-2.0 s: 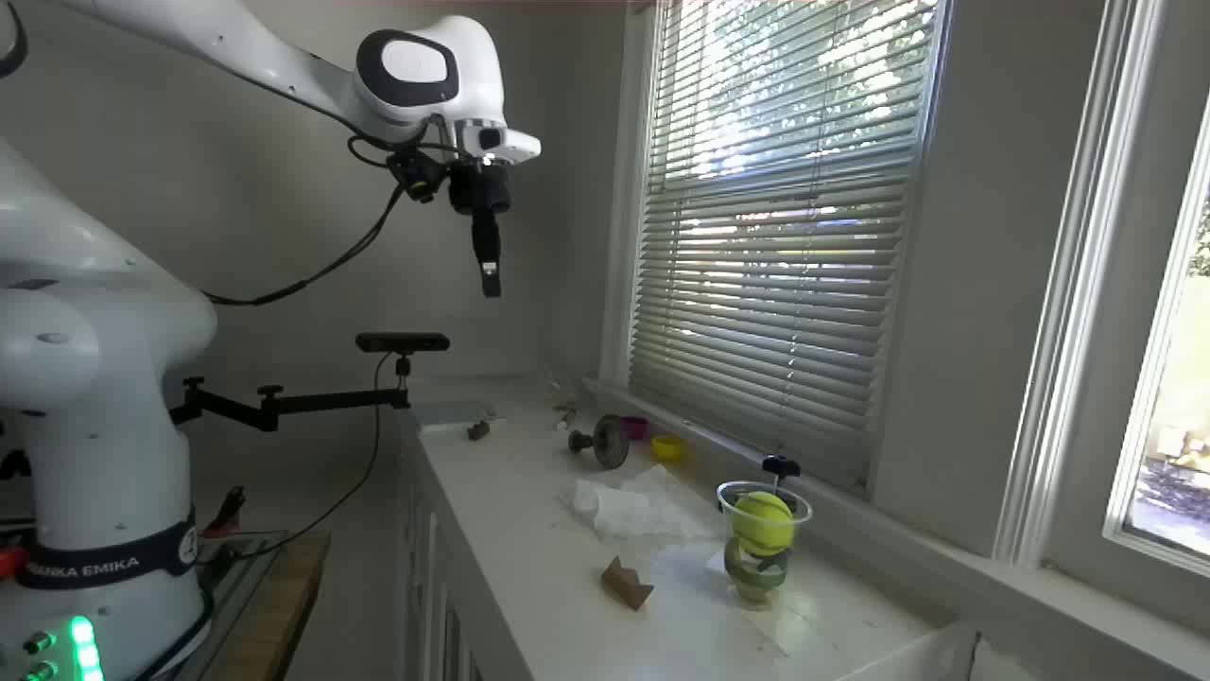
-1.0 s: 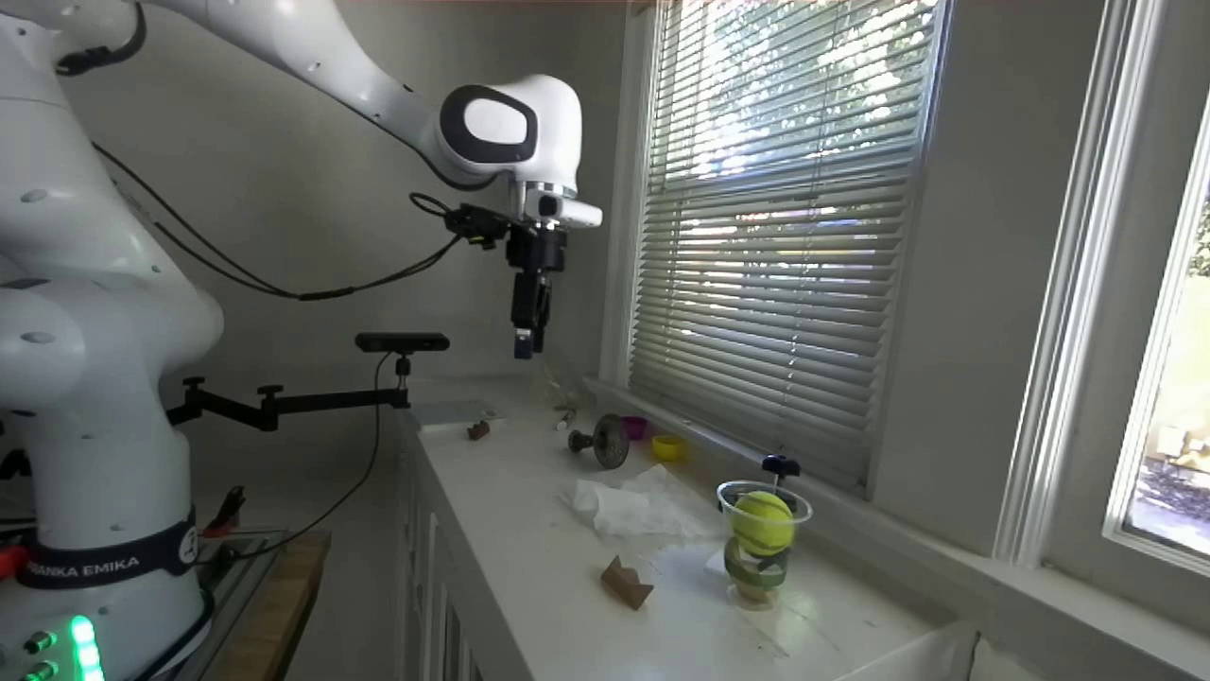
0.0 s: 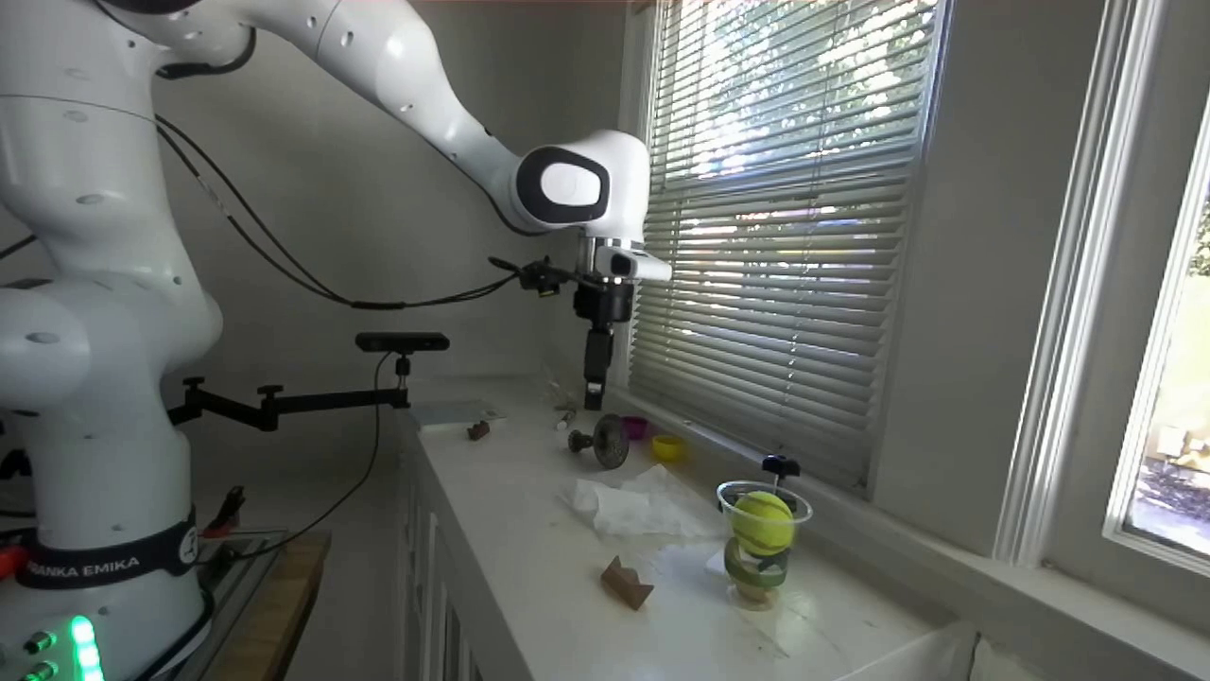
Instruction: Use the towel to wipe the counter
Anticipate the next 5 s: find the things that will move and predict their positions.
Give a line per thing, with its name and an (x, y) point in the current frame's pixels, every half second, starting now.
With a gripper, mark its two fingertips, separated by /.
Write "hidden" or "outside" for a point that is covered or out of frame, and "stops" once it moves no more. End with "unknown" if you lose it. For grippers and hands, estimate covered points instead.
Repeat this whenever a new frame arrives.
white paper towel: (639, 507) (639, 507) (639, 507) (639, 507) (639, 507) (639, 507) (641, 507) (634, 497) (623, 484) (627, 514) (629, 502)
gripper: (593, 409)/(598, 395) (615, 460)/(609, 439) (627, 501)/(618, 474) (631, 513)/(621, 489) (632, 513)/(623, 492) (632, 514)/(624, 493) (629, 512)/(626, 505) (622, 501)/(622, 501) (601, 475)/(601, 475) (620, 525)/(620, 524) (612, 513)/(612, 513)

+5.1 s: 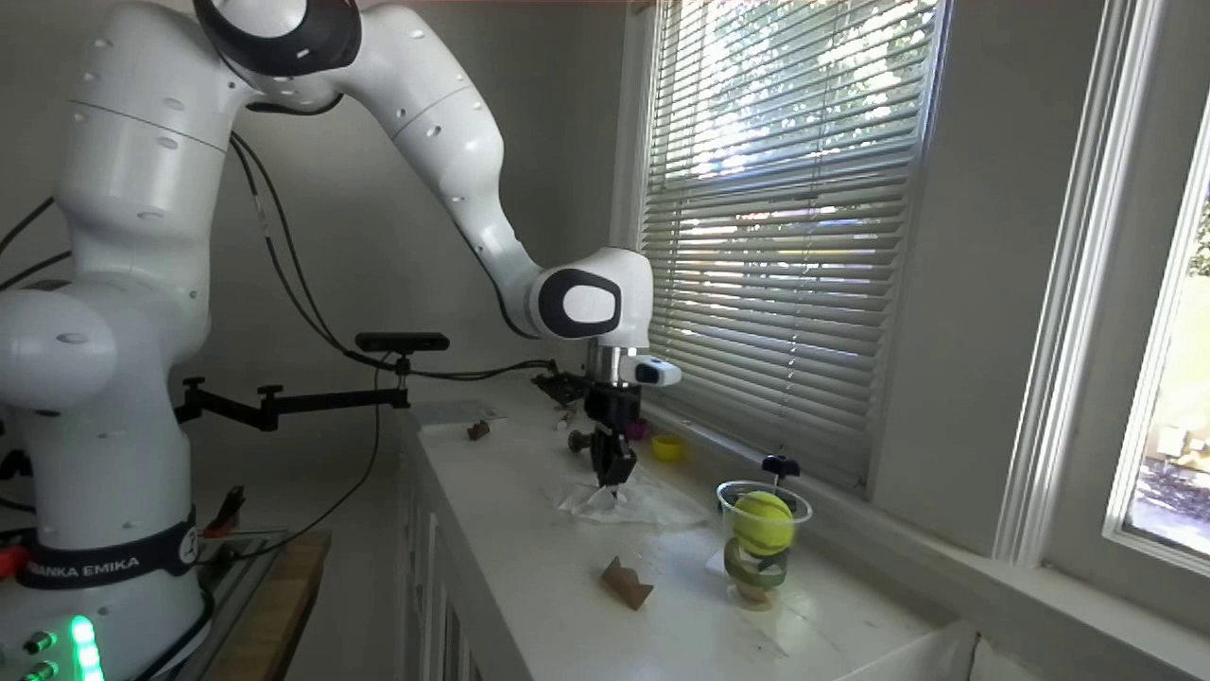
white paper towel: (630, 499) (613, 488) (628, 518) (628, 510) (629, 501) (631, 502) (635, 518) (629, 510) (609, 477) (610, 493) (610, 509)
gripper: (607, 507)/(607, 507) (590, 491)/(589, 491) (609, 527)/(609, 527) (610, 526)/(610, 526) (611, 495)/(610, 494) (608, 496)/(608, 496) (611, 520)/(611, 519) (607, 507)/(607, 506) (594, 455)/(593, 455) (590, 470)/(590, 470) (588, 502)/(588, 502)

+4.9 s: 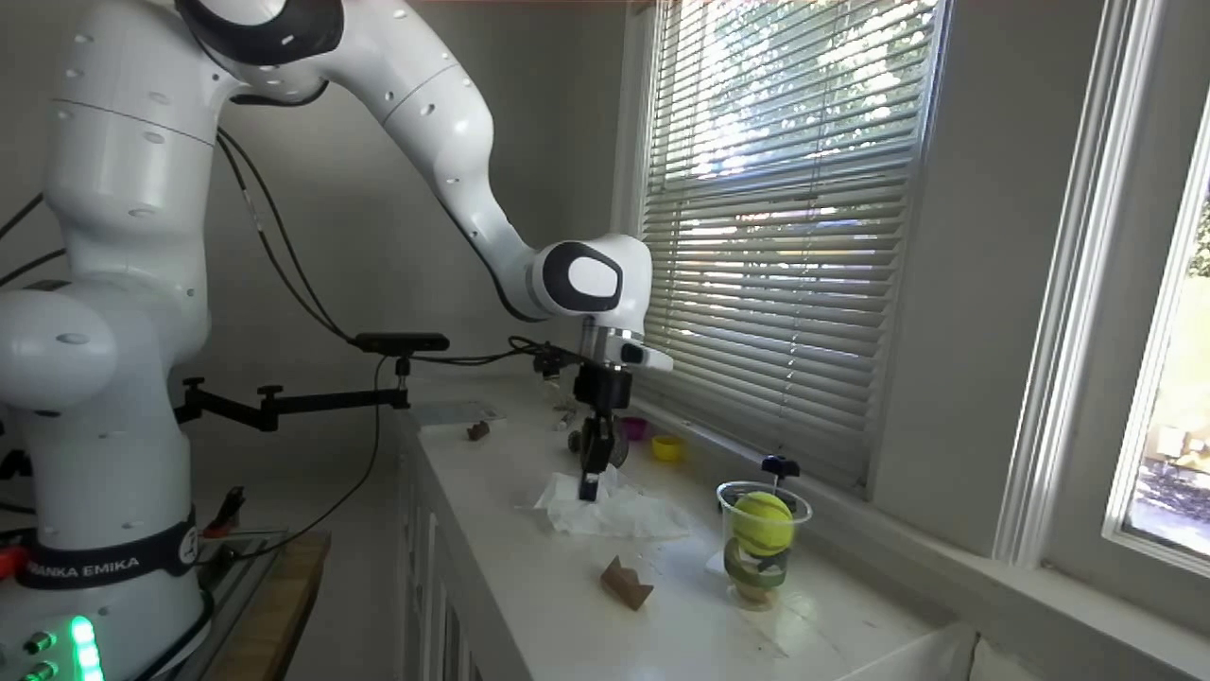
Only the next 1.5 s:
gripper: (588, 499)/(588, 499) (584, 511)/(585, 511) (586, 507)/(587, 506) (621, 477)/(623, 469)

